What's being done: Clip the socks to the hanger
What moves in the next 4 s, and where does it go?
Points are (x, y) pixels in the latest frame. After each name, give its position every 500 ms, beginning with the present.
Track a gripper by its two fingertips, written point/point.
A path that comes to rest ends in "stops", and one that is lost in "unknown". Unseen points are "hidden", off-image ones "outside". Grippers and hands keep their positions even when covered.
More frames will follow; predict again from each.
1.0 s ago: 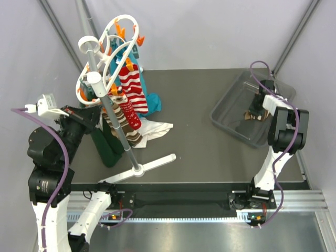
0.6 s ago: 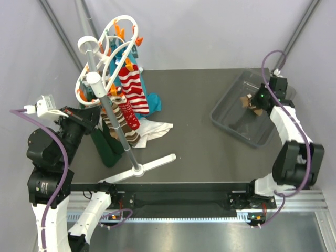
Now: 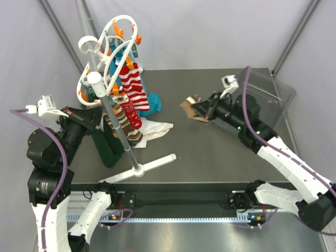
brown striped sock: (194, 109) (151, 127) (137, 121) (133, 126) (130, 126) (129, 127) (126, 127) (125, 125) (129, 129)
robot's left gripper: (102, 106)/(102, 106) (102, 106)/(102, 106) (103, 106)/(103, 106) (102, 107)/(102, 107) (102, 107)/(102, 107) (101, 108)/(101, 108) (96, 111)/(103, 108) (81, 124)/(90, 119) (101, 143)/(114, 139)
robot's right gripper: (193, 104)/(193, 104) (148, 113)/(148, 113) (131, 111)/(131, 111) (125, 112)/(125, 112) (120, 113)/(120, 113) (118, 112)/(118, 112) (115, 114)/(115, 114) (122, 121)/(133, 117) (189, 126)/(207, 122)

